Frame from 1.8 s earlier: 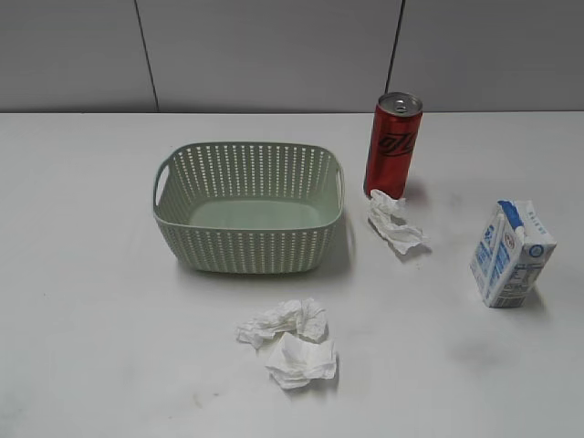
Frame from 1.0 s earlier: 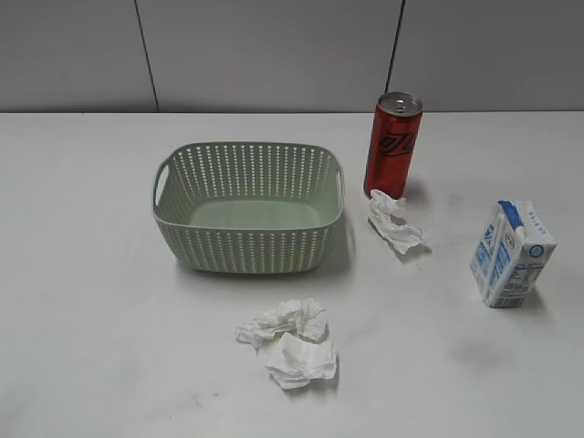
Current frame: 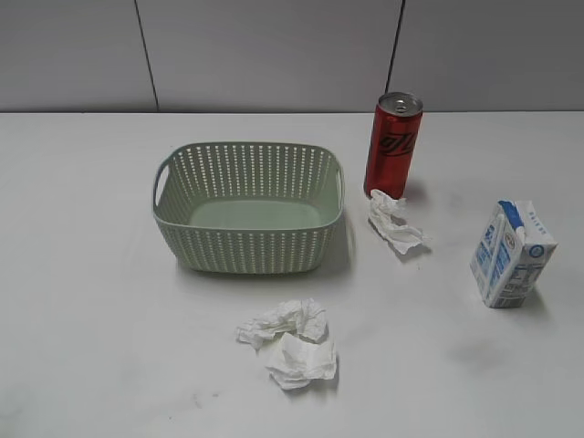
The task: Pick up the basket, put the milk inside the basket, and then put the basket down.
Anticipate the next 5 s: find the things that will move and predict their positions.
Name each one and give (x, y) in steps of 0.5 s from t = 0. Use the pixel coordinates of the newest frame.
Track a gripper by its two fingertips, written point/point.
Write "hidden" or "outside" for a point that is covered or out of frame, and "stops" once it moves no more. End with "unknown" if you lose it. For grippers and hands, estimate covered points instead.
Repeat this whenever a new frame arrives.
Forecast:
green plastic basket: (248, 207) (248, 207) (248, 207) (248, 207) (248, 207) (248, 207) (248, 210) (246, 173) (237, 158) (229, 158) (229, 157)
robot's left gripper: outside outside outside (75, 140)/(124, 138) (142, 192)/(184, 193) (157, 220)/(191, 219) (177, 219)/(177, 219) (166, 189)/(166, 189) (150, 175)/(150, 175) (142, 173)/(142, 173) (142, 172)/(142, 172)
robot's right gripper: outside outside outside outside outside outside outside outside outside outside (506, 218)/(570, 216)

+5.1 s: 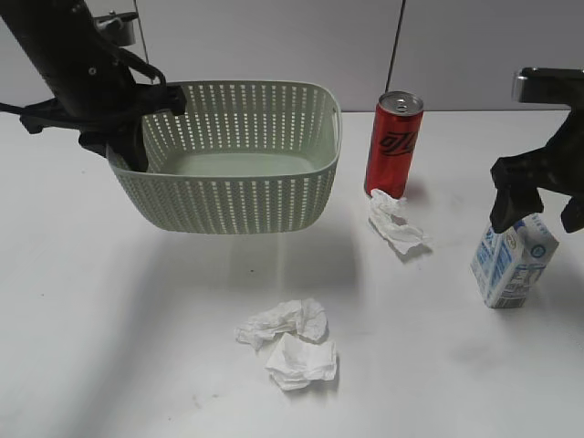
green plastic basket: (229, 157) (228, 152) (228, 155) (227, 157) (256, 160) (264, 175) (266, 182) (263, 185) (256, 190) (248, 190) (232, 176)
blue and white milk carton: (513, 254) (513, 253) (528, 231) (543, 209) (504, 102) (355, 134) (298, 159) (293, 181) (285, 185) (278, 183) (261, 167)
robot's left gripper: (142, 171)/(142, 171) (143, 167)/(143, 167) (143, 166)/(143, 166) (140, 170)/(140, 170) (172, 168)/(172, 168) (176, 180)/(176, 180) (182, 181)/(182, 181) (177, 185)/(177, 185) (168, 193)/(168, 193) (166, 195)/(166, 195) (146, 181)/(146, 181)
robot's right gripper: (505, 224)/(567, 222) (488, 243)/(542, 243) (498, 256)/(529, 255) (521, 233)/(551, 231) (490, 65)/(521, 60) (298, 101)/(325, 92) (290, 169)/(314, 158) (279, 178)/(318, 159) (279, 102)/(334, 86) (448, 58)/(505, 54) outside

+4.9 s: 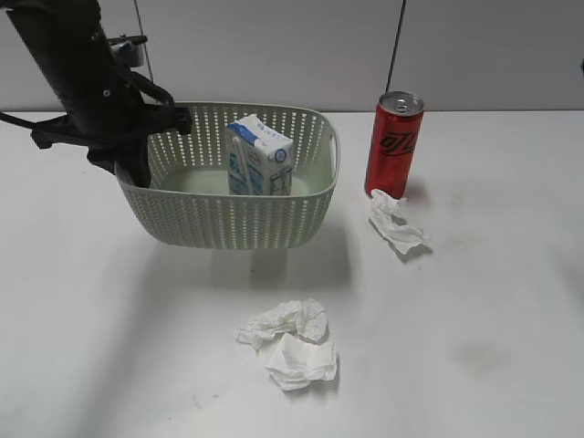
green plastic basket: (230, 175) (238, 178) (246, 181) (253, 183) stops
blue and white milk carton: (260, 166) (265, 170) (271, 174) (276, 178) stops
robot's left gripper: (148, 186)/(148, 186) (156, 175)/(156, 175) (172, 192)/(172, 192) (180, 198)/(180, 198) (168, 195)/(199, 190) (77, 106)/(134, 102) outside outside outside outside outside

